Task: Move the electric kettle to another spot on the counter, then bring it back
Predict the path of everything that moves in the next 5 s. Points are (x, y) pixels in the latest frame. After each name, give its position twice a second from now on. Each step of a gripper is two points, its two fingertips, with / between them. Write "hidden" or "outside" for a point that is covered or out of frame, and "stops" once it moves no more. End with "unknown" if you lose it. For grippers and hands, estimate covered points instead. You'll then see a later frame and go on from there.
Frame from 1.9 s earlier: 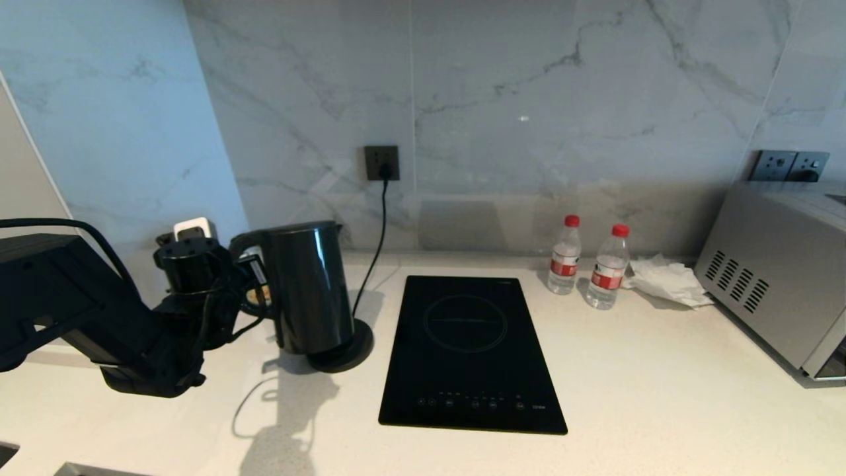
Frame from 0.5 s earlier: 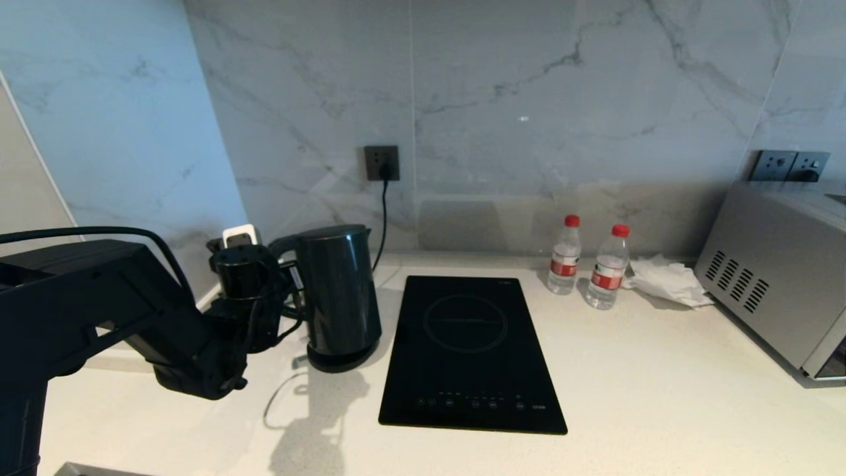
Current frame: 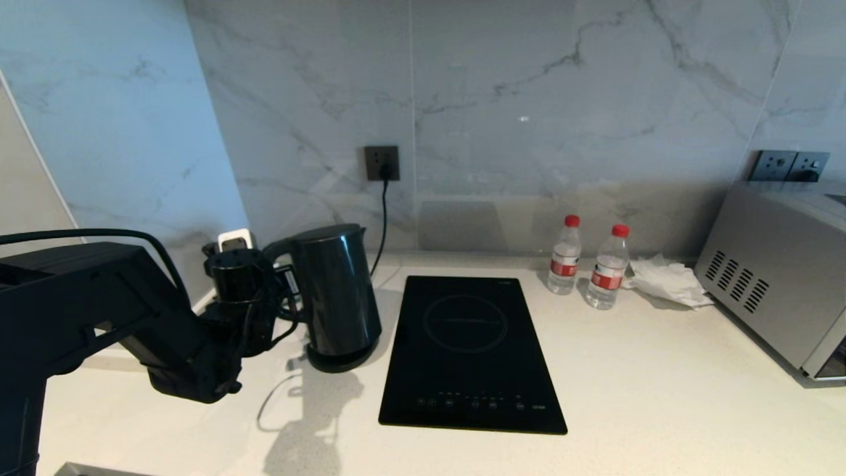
robot's left gripper: (265, 265)/(277, 261) (264, 265)/(276, 261) (262, 266)/(275, 263) (271, 269)/(284, 265) (269, 272)/(281, 269) (263, 277)/(276, 273) (266, 275)/(279, 272) (270, 281)/(282, 279) stops

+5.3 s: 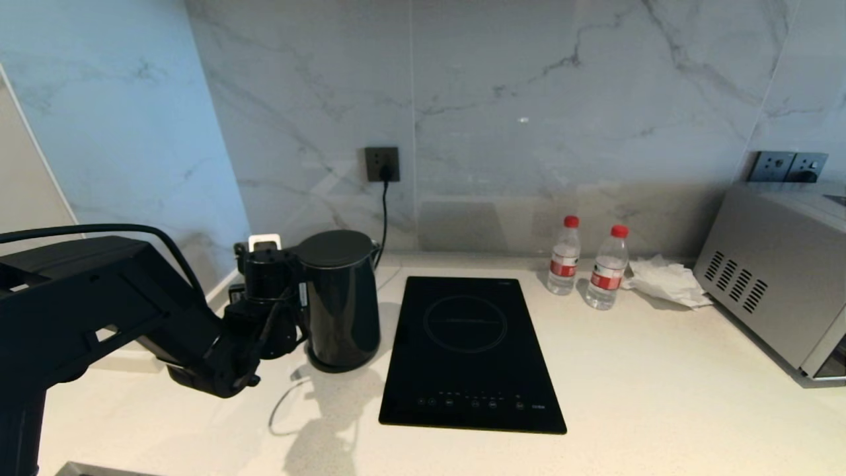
black electric kettle: (334, 299) (330, 299) (326, 300) (321, 300) (315, 300) stops
robot's left gripper: (268, 279)/(279, 277) (262, 279)/(274, 277) (252, 279)/(263, 278) (248, 279)/(260, 277) (241, 294)/(253, 292) (243, 296)/(255, 294) (246, 289)/(259, 287) (238, 290)/(273, 285) (222, 310)/(277, 302) (206, 325)/(270, 315) (213, 360)/(279, 355)

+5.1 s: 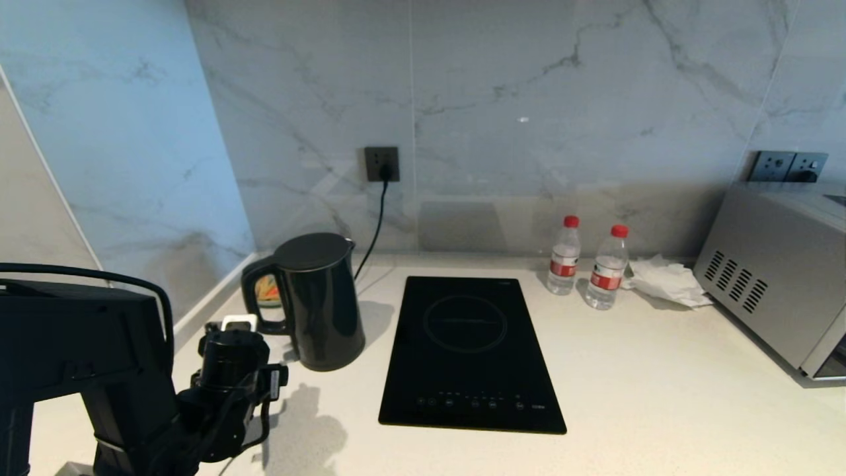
black electric kettle: (313, 300) (313, 300) (313, 300) (313, 300) (311, 296) (301, 285) (297, 279) stops
round black kettle base: (329, 342) (329, 342) (329, 342) (329, 342) (328, 340) (323, 331) stops
robot's left gripper: (216, 364)/(281, 359) (235, 368)/(297, 364) (223, 381)/(286, 376) (221, 387)/(286, 381) (217, 391)/(282, 384) (212, 390)/(278, 382) (210, 391)/(276, 383) (200, 380)/(266, 367) (189, 370)/(257, 354) (195, 359)/(262, 342) (192, 356)/(258, 337)

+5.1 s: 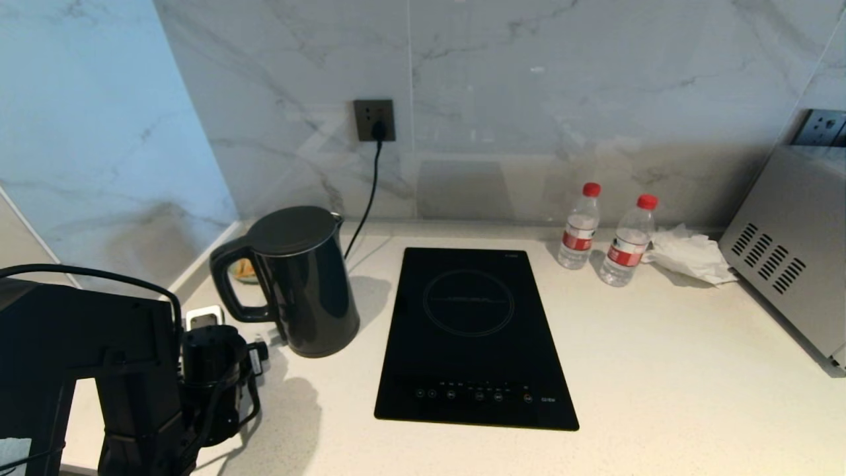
robot's left gripper: (191, 355)/(257, 337) (191, 354)/(257, 335) (196, 354)/(262, 334) (203, 353)/(269, 334) (204, 354)/(270, 335) (205, 356)/(271, 337) (193, 354)/(259, 334) (190, 359)/(257, 338) (207, 367)/(273, 350) stops

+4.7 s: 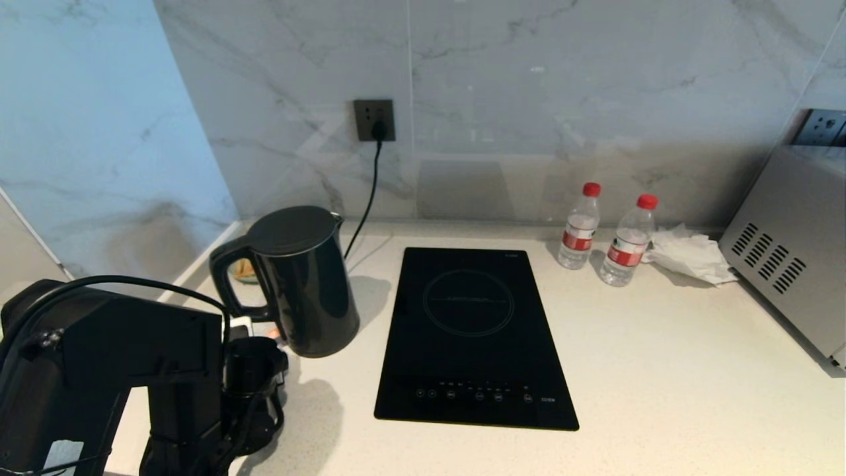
robot's left gripper: (209, 366)/(273, 347) (209, 361)/(273, 341) (205, 358)/(269, 337) (203, 364)/(268, 344) (192, 392)/(262, 373) (164, 395)/(241, 368) (161, 364)/(241, 338) (182, 336)/(259, 310) (185, 319)/(260, 293) (177, 311)/(250, 285) (185, 296)/(258, 271)

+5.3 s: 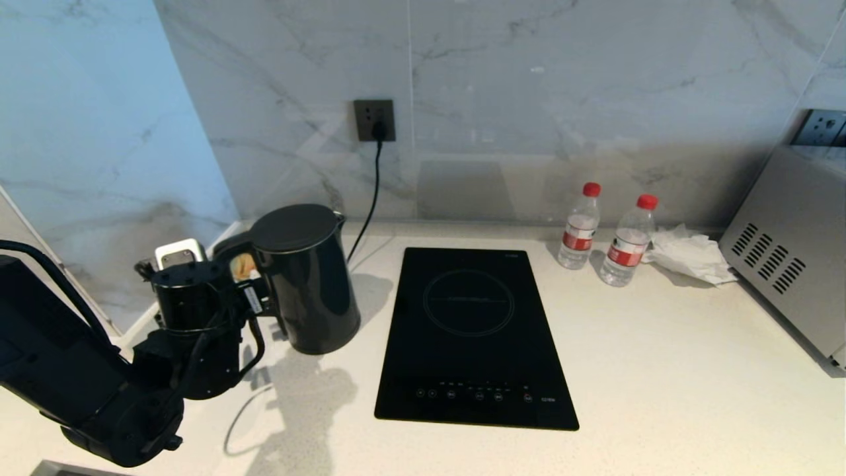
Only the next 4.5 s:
black electric kettle: (297, 276) (297, 276) (298, 276) (298, 275) (297, 275) (297, 275) (297, 275) (297, 275) (283, 278) (279, 274)
robot's left gripper: (185, 297)/(257, 273) (175, 299)/(247, 274) (183, 288)/(253, 263) (183, 284)/(253, 261) (175, 284)/(245, 260) (169, 277)/(239, 254) (166, 273)/(237, 250) (168, 269)/(235, 248) (188, 261)/(214, 252) (194, 259)/(210, 253)

